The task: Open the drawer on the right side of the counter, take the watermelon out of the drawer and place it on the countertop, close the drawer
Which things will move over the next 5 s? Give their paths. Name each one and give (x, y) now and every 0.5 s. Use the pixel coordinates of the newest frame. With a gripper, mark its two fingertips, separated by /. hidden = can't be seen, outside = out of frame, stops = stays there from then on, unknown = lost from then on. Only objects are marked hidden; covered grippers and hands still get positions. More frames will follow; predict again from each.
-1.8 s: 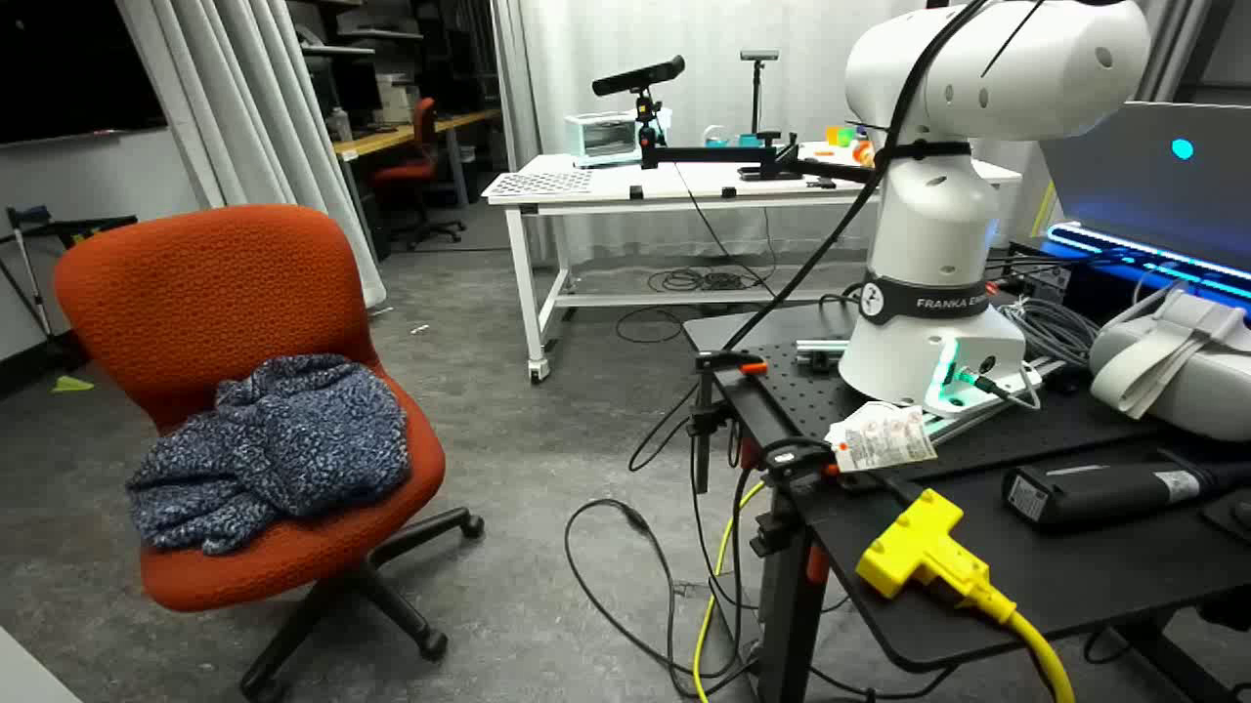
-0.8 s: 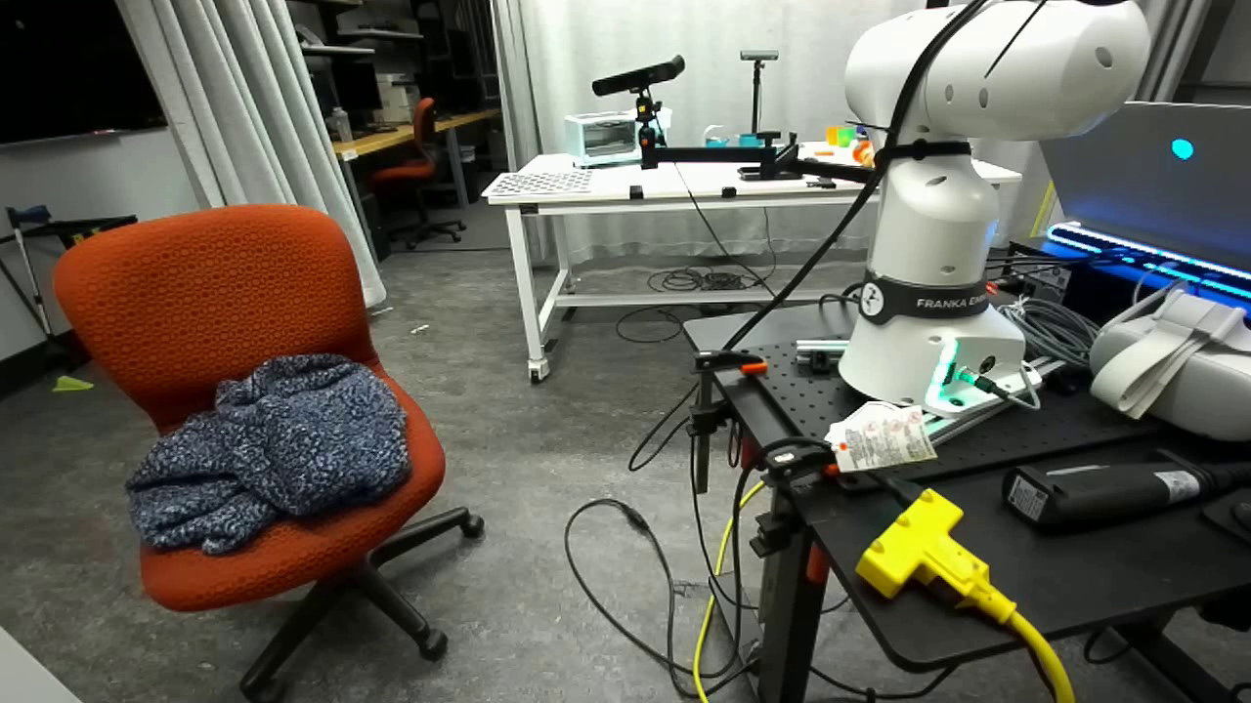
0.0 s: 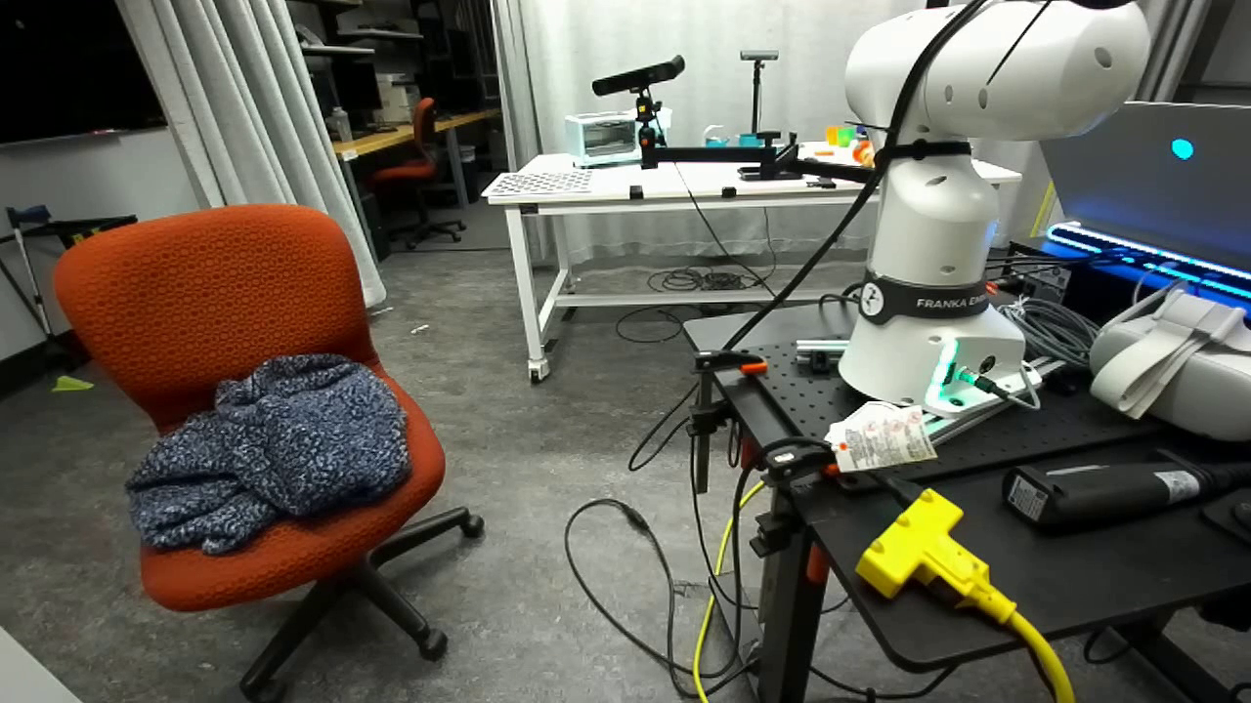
gripper: outside (628, 78)/(692, 59) (539, 179)/(566, 198) (518, 233)/(537, 259) (512, 250)/(535, 276) (439, 320)/(457, 348) (346, 425)/(359, 458) (280, 511)/(288, 553) (279, 513)/(287, 555) (277, 575)/(286, 597) (199, 671)/(203, 678)

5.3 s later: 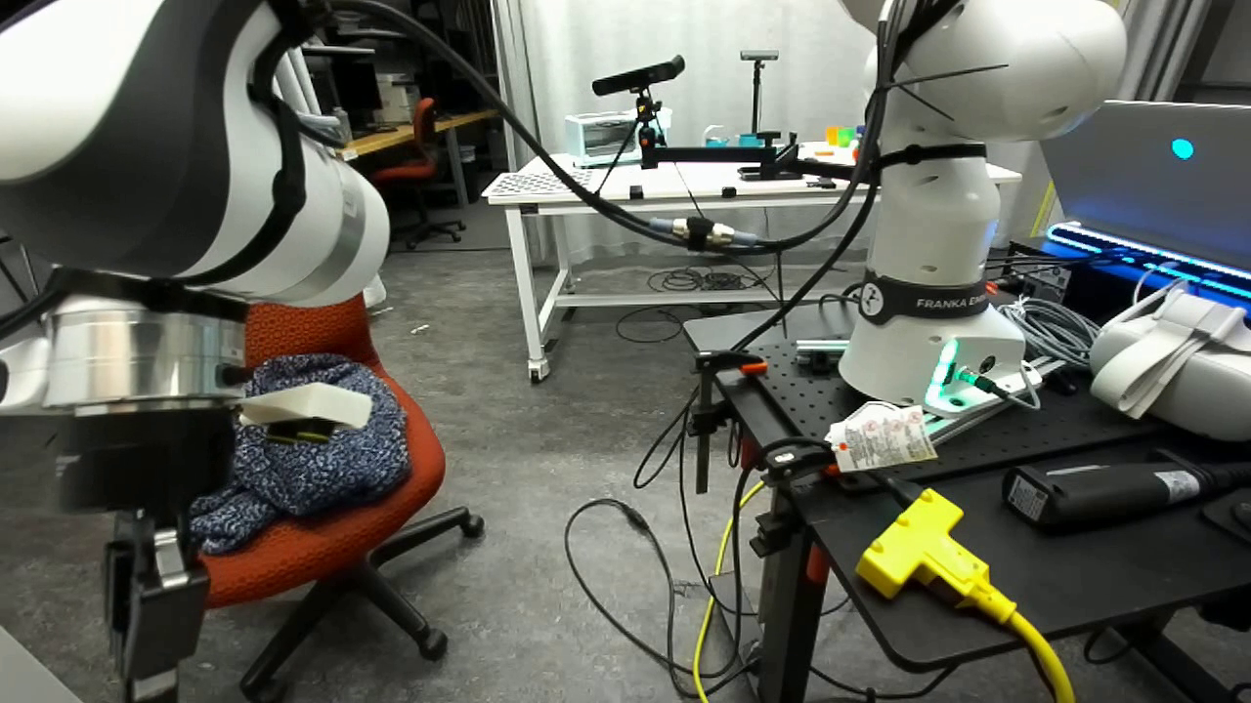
white drawer with wooden front: hidden hidden hidden (316, 681) (357, 627) (376, 600) stops
gripper: outside outside outside outside (378, 579)/(378, 580) (476, 476)/(476, 476) (501, 422)/(501, 422) (428, 440)/(428, 440) (312, 532)/(337, 545) (253, 614)/(316, 632) (275, 645)/(338, 659)

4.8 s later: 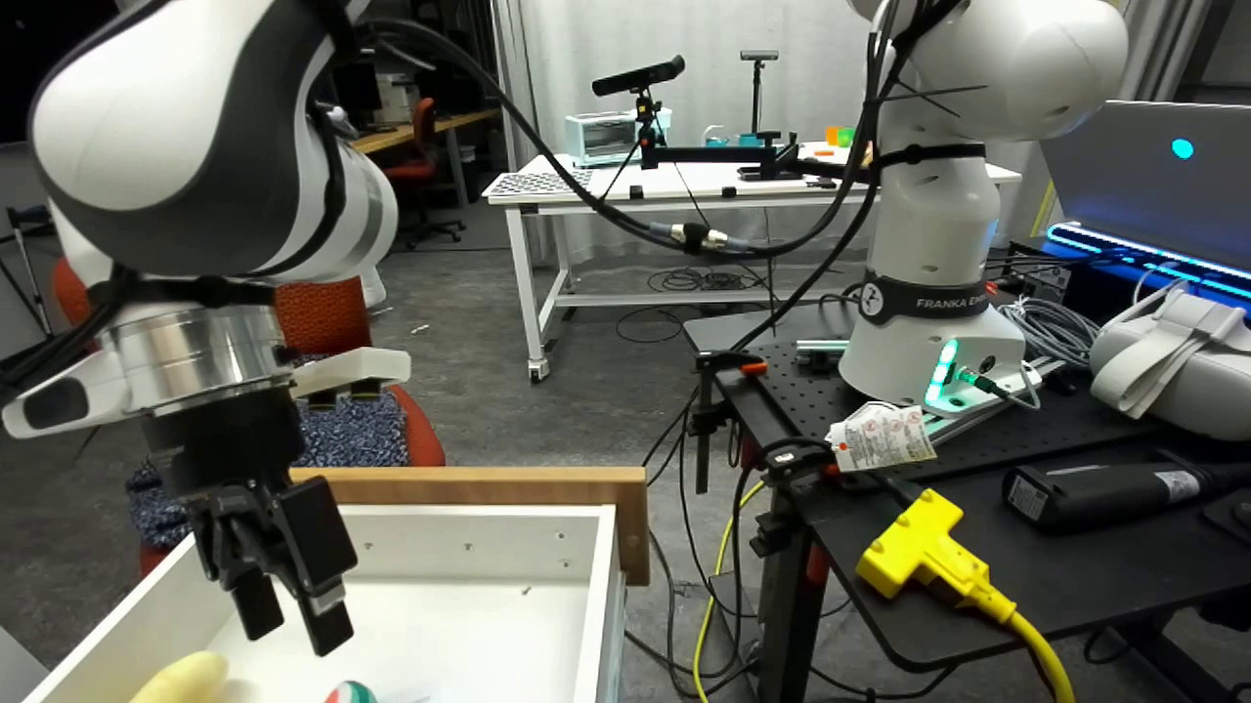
toy watermelon slice: (350, 695) (350, 695) (350, 695) (350, 695) hidden (350, 695) hidden (294, 696) (248, 676) (181, 657) (78, 634)
gripper: (272, 629)/(337, 642) (269, 650)/(331, 664) (312, 625)/(374, 636) (338, 624)/(410, 627) (298, 686)/(383, 691) outside outside outside (261, 675)/(269, 680) (208, 638)/(217, 642) (98, 614)/(111, 620)

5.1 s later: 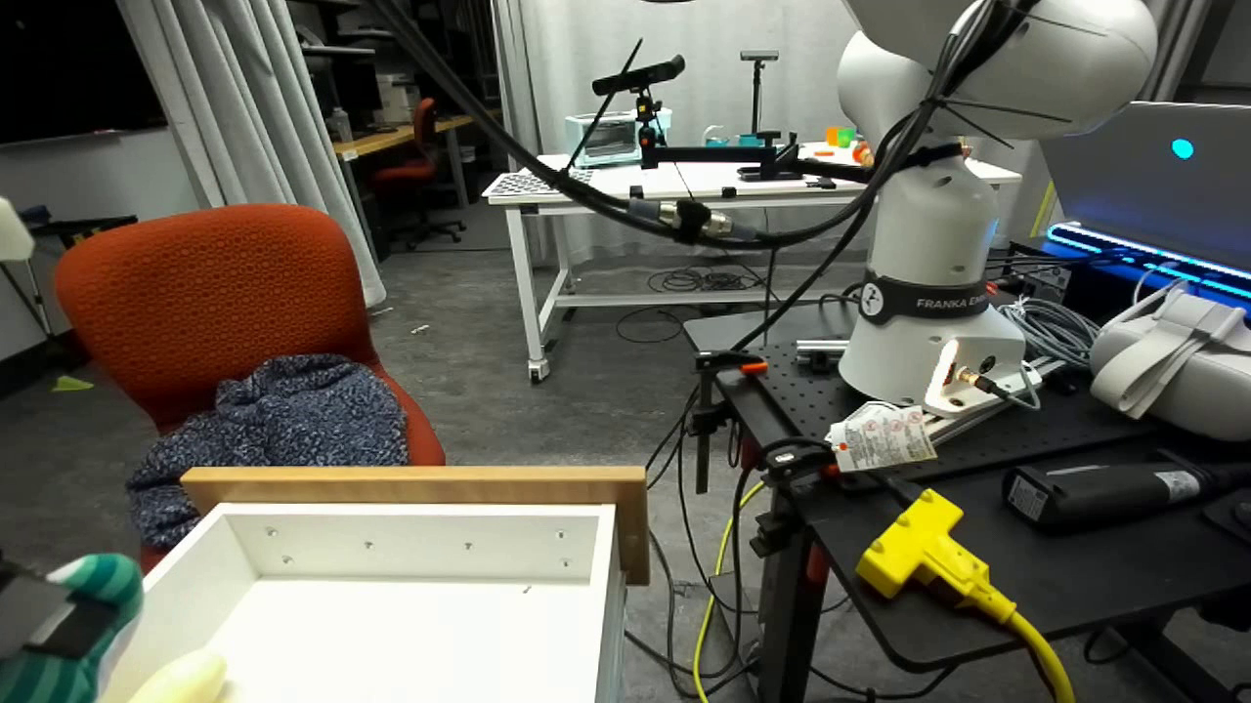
toy watermelon slice: (65, 631) (16, 656) hidden hidden hidden hidden hidden hidden hidden hidden hidden
gripper: (79, 615)/(92, 621) outside outside outside outside outside outside outside/(73, 666) (170, 479)/(284, 537) (320, 336)/(410, 396) (370, 309)/(453, 370)

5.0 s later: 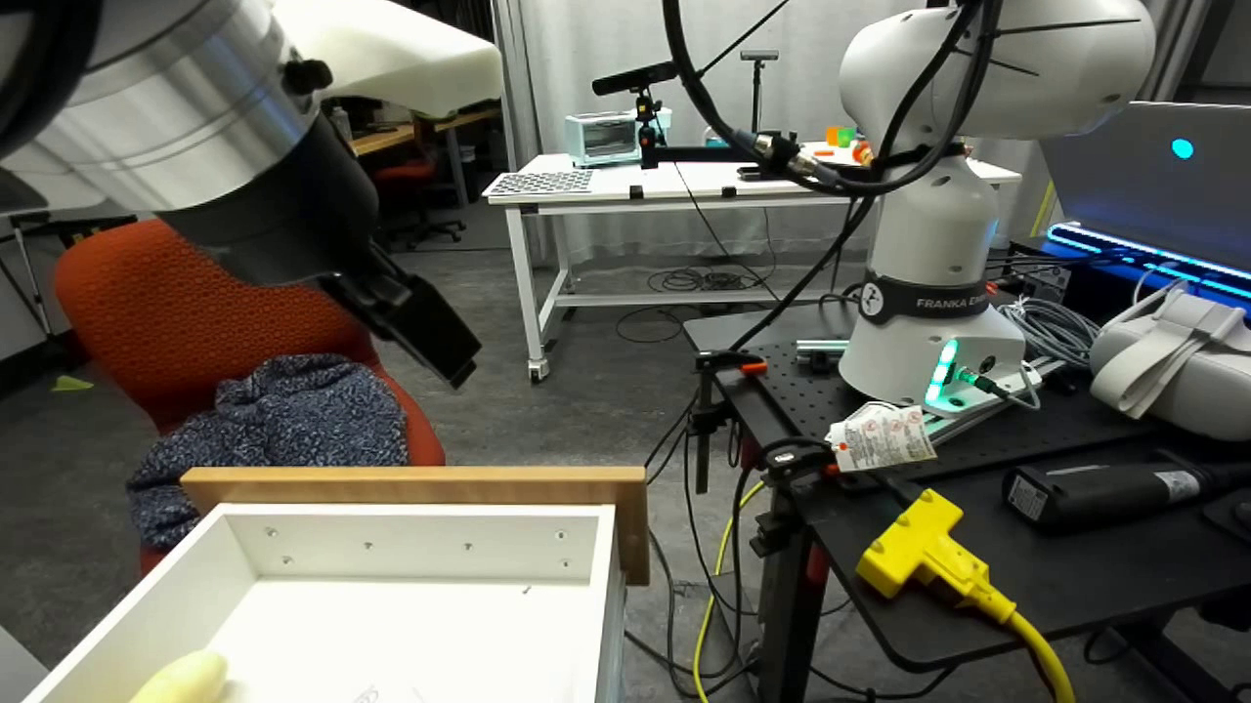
gripper: (370, 309)/(453, 370) (291, 446)/(365, 524) (263, 464)/(311, 555) (261, 443)/(305, 539) (265, 443)/(308, 537) (340, 392)/(372, 472) (399, 339)/(411, 412) (431, 314)/(415, 386) (443, 312)/(418, 385) (437, 349)/(399, 421) (439, 349)/(400, 420)

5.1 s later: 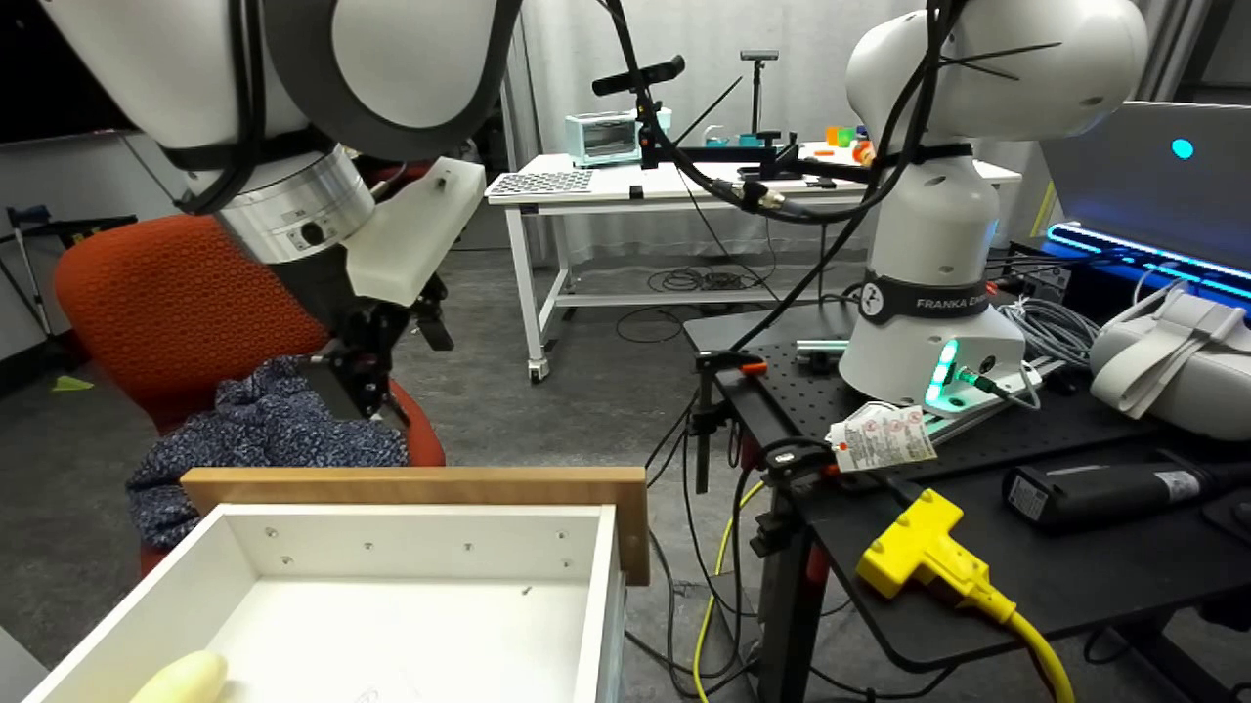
gripper: (440, 349)/(400, 420) (444, 351)/(403, 422) (461, 343)/(417, 414) (466, 347)/(426, 410) (459, 372)/(444, 395) (452, 385)/(452, 385) (460, 379)/(446, 399) (460, 377)/(444, 400) (432, 344)/(386, 401) (424, 392)/(397, 422) (378, 455)/(378, 456)

